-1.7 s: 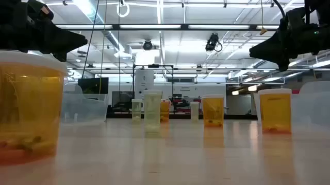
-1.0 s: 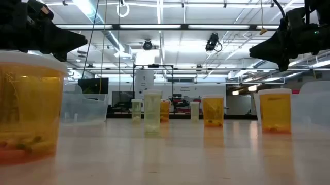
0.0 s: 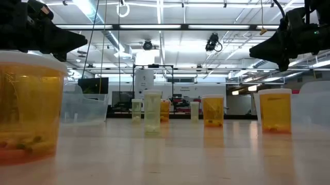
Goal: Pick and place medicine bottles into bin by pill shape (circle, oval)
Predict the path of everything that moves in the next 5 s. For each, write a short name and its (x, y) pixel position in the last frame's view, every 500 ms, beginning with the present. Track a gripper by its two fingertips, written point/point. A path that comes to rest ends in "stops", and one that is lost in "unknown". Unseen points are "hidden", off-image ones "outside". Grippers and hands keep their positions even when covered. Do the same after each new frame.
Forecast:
robot's left gripper: (86, 42)/(84, 39) (86, 42)/(84, 39) (83, 42)/(80, 38) (76, 66)/(73, 62) (77, 64)/(73, 59) (69, 76)/(60, 70) (52, 73)/(41, 69) (53, 72)/(35, 69) (46, 73)/(26, 67) (35, 84)/(12, 79) (37, 100)/(13, 99)

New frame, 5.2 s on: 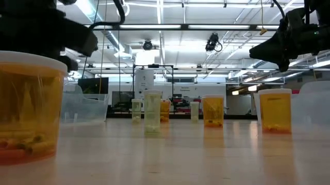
small orange pill bottle: hidden hidden hidden hidden hidden hidden (67, 77) (79, 58) (79, 58) (77, 67) (74, 85)
robot's left gripper: (38, 114)/(14, 116) (43, 126)/(20, 132) (53, 126)/(35, 130) (53, 127)/(38, 130) (51, 128)/(41, 129) (66, 111)/(59, 111) (67, 91)/(60, 91) (85, 66)/(80, 65) (81, 68)/(77, 67) (79, 77)/(76, 77) (79, 92)/(78, 92)

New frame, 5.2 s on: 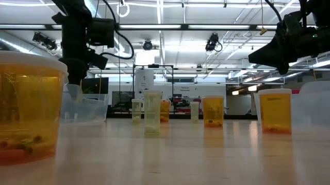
small orange pill bottle: (74, 92) (73, 101) (73, 107) stops
robot's left gripper: (76, 99)/(76, 100) (79, 102)/(80, 103) (74, 111)/(74, 112) (73, 111)/(74, 113) (73, 114)/(73, 116) (78, 110)/(78, 113) (93, 98)/(93, 99) (111, 87)/(113, 87) (127, 96)/(128, 95) (134, 103)/(133, 104) (138, 107)/(137, 108)

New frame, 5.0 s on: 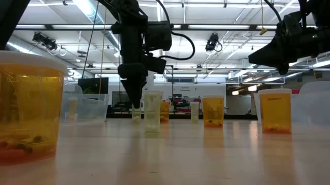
pale yellow pill bottle: (137, 112) (137, 110) (127, 84) (109, 82) (95, 94) (93, 105) (91, 109) stops
robot's left gripper: (138, 107)/(137, 108) (139, 103)/(138, 103) (129, 75)/(129, 74) (112, 77)/(111, 76) (92, 86)/(92, 85) (91, 98)/(92, 98) (88, 103)/(89, 104) (88, 103)/(89, 104) (90, 100)/(91, 101) (107, 88)/(106, 87) (114, 90)/(112, 88)

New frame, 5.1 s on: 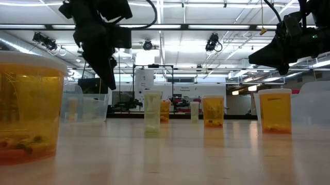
pale yellow pill bottle: (152, 112) (152, 112) (152, 112) (151, 110) (146, 103) (140, 95) (125, 86) (110, 81) (99, 75) (91, 71) (81, 87)
robot's left gripper: (114, 89)/(112, 86) (128, 86)/(126, 81) (138, 93)/(130, 89) (153, 104)/(140, 102) (162, 99)/(153, 98) (160, 90)/(154, 87) (133, 78)/(127, 75) (113, 74)/(108, 73) (102, 68)/(98, 66) (94, 65)/(91, 63) (83, 79)/(81, 78)

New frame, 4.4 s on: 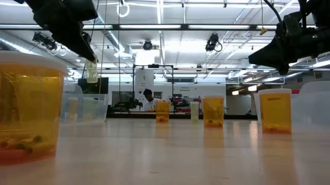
pale yellow pill bottle: (92, 69) (83, 85) (74, 99) (71, 107) stops
robot's left gripper: (96, 62)/(94, 60) (84, 77)/(82, 76) (80, 92)/(79, 91) (76, 100)/(75, 99) (77, 101)/(76, 100) (79, 100)/(75, 99) (87, 93)/(85, 92) (102, 75)/(101, 73) (106, 45)/(105, 43) (102, 40)/(99, 39) (98, 48)/(95, 47)

